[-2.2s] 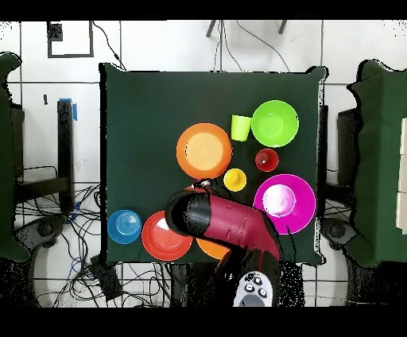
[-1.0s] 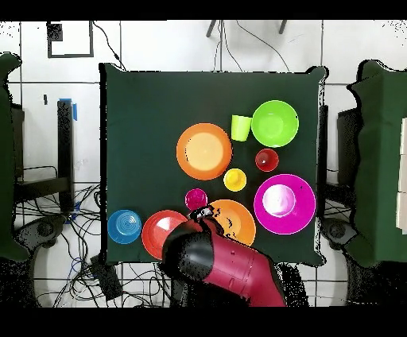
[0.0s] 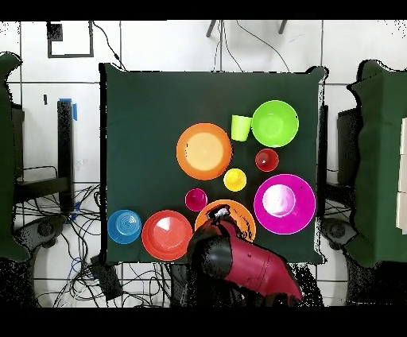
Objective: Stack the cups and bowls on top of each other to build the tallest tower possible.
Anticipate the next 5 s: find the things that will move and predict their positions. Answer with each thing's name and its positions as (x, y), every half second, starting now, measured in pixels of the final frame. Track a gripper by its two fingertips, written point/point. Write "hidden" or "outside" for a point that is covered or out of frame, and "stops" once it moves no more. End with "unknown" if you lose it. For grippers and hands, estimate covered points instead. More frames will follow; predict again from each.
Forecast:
gripper: (230, 208)/(237, 219) (229, 208)/(236, 219) (225, 212)/(233, 222) (222, 213)/(230, 223) (217, 209)/(225, 218) (216, 202)/(222, 212) (216, 202)/(221, 213) (218, 203)/(224, 213) (219, 206)/(225, 216) (217, 201)/(224, 212) (216, 194)/(223, 204)

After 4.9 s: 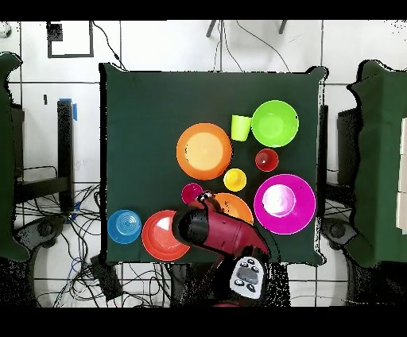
gripper: (217, 196)/(224, 206) (215, 192)/(222, 202) (215, 189)/(222, 199) (214, 188)/(220, 198) (215, 185)/(220, 197) (215, 185)/(219, 196) (216, 185)/(220, 196) (219, 185)/(223, 196) (226, 188)/(230, 200) (228, 191)/(232, 202) (229, 191)/(232, 202)

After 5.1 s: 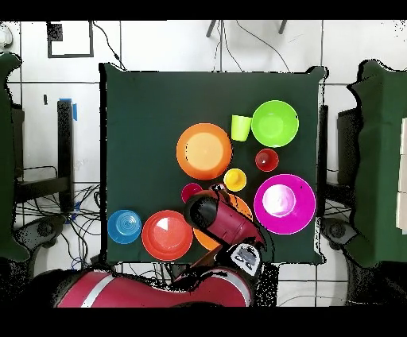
orange plate: (223, 223) (223, 223) (223, 223) (223, 223) (223, 224) (223, 224) (232, 226) (232, 226) (232, 226) (232, 225) (233, 223)

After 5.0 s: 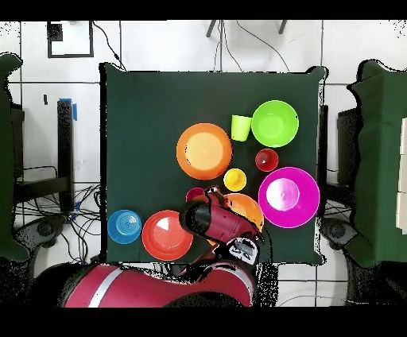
orange plate: (233, 223) (234, 219) (233, 216) (230, 216) (229, 216) (226, 218) (224, 225) (223, 229) (222, 230) (220, 229) (219, 227)
gripper: (226, 195)/(227, 197) (226, 191)/(226, 191) (225, 188)/(225, 188) (225, 186)/(225, 186) (225, 187)/(225, 187) (223, 187)/(223, 187) (218, 196)/(218, 196) (216, 199)/(216, 199) (216, 199)/(216, 199) (214, 199)/(214, 199) (212, 198)/(212, 198)

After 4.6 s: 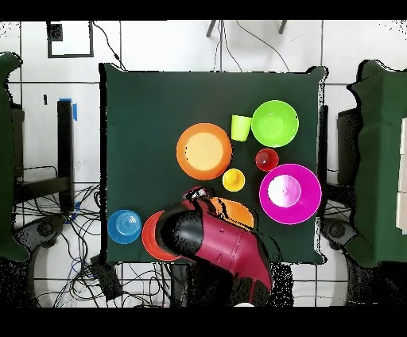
orange plate: (220, 229) (218, 227) (216, 223) (215, 217) (212, 211) (210, 204) (209, 197) (209, 191) (207, 188) (205, 183) (204, 177)
gripper: (213, 198)/(213, 198) (211, 197)/(211, 197) (209, 192)/(209, 192) (206, 187)/(206, 187) (202, 180)/(202, 180) (198, 173)/(198, 173) (197, 172)/(197, 172) (195, 167)/(195, 167) (195, 161)/(195, 161) (194, 155)/(194, 155) (193, 149)/(193, 149)

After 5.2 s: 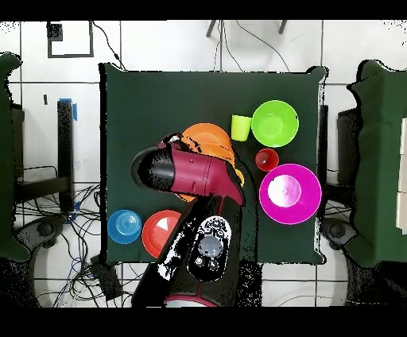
orange plate: (204, 174) (207, 169) (210, 167) (214, 166) (209, 164) (205, 163) (206, 163) (209, 162) stops
gripper: (192, 146)/(192, 146) (194, 141)/(194, 141) (198, 141)/(198, 141) (201, 141)/(201, 141) (197, 142)/(197, 142) (182, 144)/(182, 144) (187, 142)/(187, 142) stops

